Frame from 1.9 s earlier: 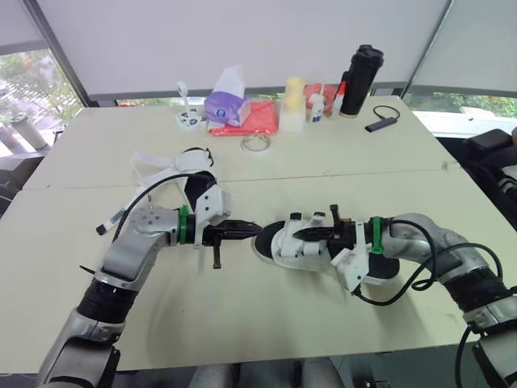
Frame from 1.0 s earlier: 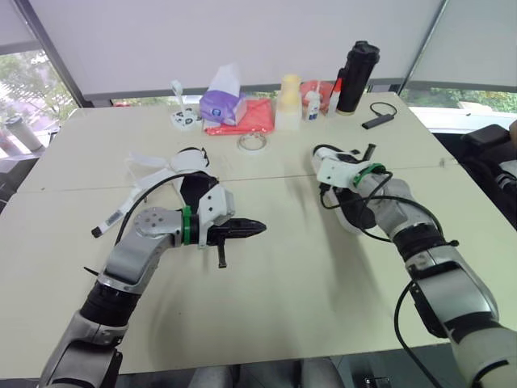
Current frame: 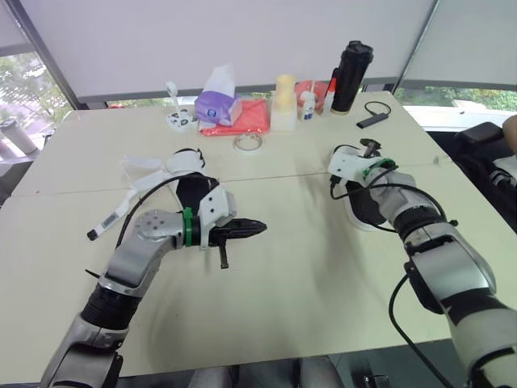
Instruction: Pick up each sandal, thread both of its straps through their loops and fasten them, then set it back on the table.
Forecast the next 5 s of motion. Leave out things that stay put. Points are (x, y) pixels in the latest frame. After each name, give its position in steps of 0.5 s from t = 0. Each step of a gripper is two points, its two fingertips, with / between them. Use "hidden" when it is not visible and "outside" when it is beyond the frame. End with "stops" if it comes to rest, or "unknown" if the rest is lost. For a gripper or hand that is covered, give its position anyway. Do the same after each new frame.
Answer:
white and black sandal: (195, 186) (195, 186) (195, 186) (195, 186) (195, 186) (195, 186) (195, 186) (205, 191) (230, 205) (232, 247) (232, 260)
left gripper: (267, 226)/(267, 228) (269, 227)/(269, 230) (262, 205)/(263, 208) (202, 167)/(204, 170) (178, 153)/(183, 158) (180, 156)/(184, 162) (183, 160)/(185, 166) (200, 165)/(201, 172) (241, 173)/(239, 178) (255, 226)/(250, 231) (253, 239)/(245, 248)
right gripper: (354, 150)/(351, 167) (361, 167)/(350, 195) (296, 175)/(281, 208) (296, 185)/(279, 213) (287, 193)/(274, 226) (287, 190)/(273, 222) (287, 188)/(273, 219) (289, 186)/(274, 217) (293, 185)/(277, 215) (315, 199)/(303, 232) (319, 202)/(308, 236)

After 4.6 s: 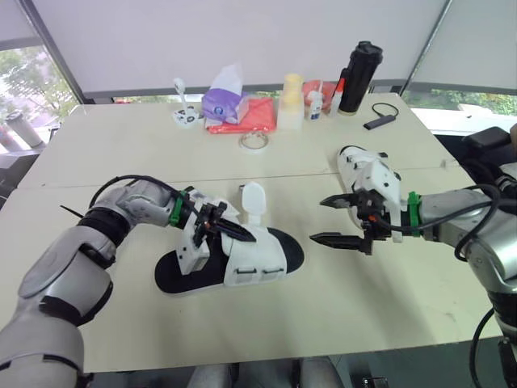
white and black sandal: (232, 257) (232, 261) (232, 265) stops
left gripper: (256, 239)/(251, 243) (253, 240)/(244, 250) (249, 240)/(236, 256) (246, 240)/(229, 262) (214, 239)/(203, 268) (197, 228)/(193, 258) (203, 212)/(203, 228) (209, 212)/(209, 215) (211, 217)/(211, 219) stops
right gripper: (320, 203)/(309, 237) (318, 202)/(307, 235) (317, 200)/(306, 234) (315, 199)/(304, 233) (310, 201)/(299, 235) (304, 210)/(295, 245) (297, 232)/(292, 255) (290, 252)/(290, 256) (285, 260)/(285, 264) (282, 265)/(284, 269) (282, 267)/(284, 271)

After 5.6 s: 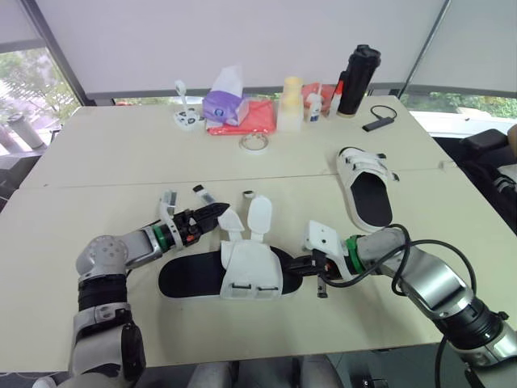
white and black sandal: (232, 268) (232, 268) (232, 268) (232, 268) (232, 268) (232, 271) (230, 280) (228, 285) (228, 285) (226, 285) (220, 287)
left gripper: (229, 205)/(220, 220) (241, 186)/(228, 204) (233, 171)/(224, 192) (238, 167)/(233, 179) (243, 162)/(242, 166) (254, 242)/(252, 245) (245, 308)/(243, 312) (245, 321)/(223, 345) (234, 264)/(207, 308) (191, 165)/(199, 187) (171, 128)/(199, 131)
right gripper: (282, 266)/(284, 270) (283, 266)/(284, 270) (283, 264)/(284, 268) (282, 264)/(284, 268) (282, 264)/(284, 268) (281, 263)/(282, 267) (281, 262)/(282, 266) (281, 261)/(283, 265) (281, 261)/(282, 265) (278, 269)/(280, 273) (269, 273)/(271, 277)

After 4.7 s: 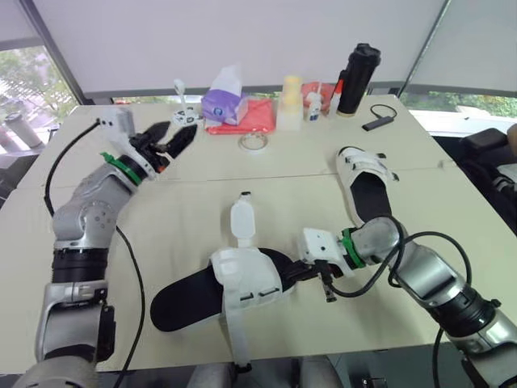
white and black sandal: (225, 285) (217, 288) (212, 289) (212, 289) (212, 289) (212, 288) (213, 285) (214, 269) (220, 252) (223, 242) (224, 240)
left gripper: (170, 122)/(197, 125) (172, 132)/(200, 135) (212, 221)/(216, 256) (191, 295)/(187, 340) (197, 308)/(192, 342) (219, 294)/(214, 301) (229, 272)/(225, 278) (232, 252)/(229, 257) (236, 236)/(233, 241) (240, 225)/(237, 229) (239, 225)/(235, 231)
right gripper: (277, 275)/(279, 279) (264, 272)/(266, 276) (263, 275)/(265, 279) (262, 273)/(263, 277) (262, 272)/(263, 276) (263, 271)/(264, 275) (263, 270)/(264, 274) (260, 259)/(261, 263) (259, 246)/(260, 250) (258, 232)/(259, 236) (258, 233)/(259, 237)

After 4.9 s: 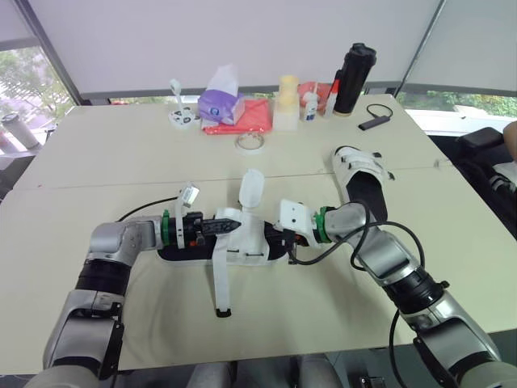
left gripper: (241, 224)/(238, 229) (230, 231)/(225, 239) (211, 238)/(207, 250) (200, 261)/(199, 278) (210, 287)/(212, 307) (224, 287)/(227, 297) (227, 274)/(228, 276) (233, 210)/(233, 213) (237, 217)/(237, 219) stops

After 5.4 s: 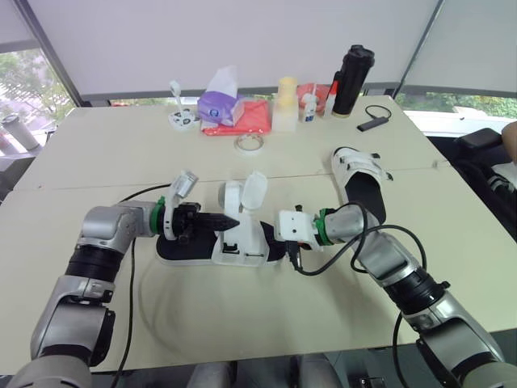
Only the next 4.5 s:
left gripper: (239, 221)/(239, 224) (239, 234)/(239, 236) (236, 243)/(236, 247) (224, 234)/(224, 251) (209, 255)/(210, 282) (217, 269)/(222, 296) (231, 268)/(238, 293) (233, 287)/(238, 305) (232, 312)/(233, 320) (235, 303)/(235, 307)

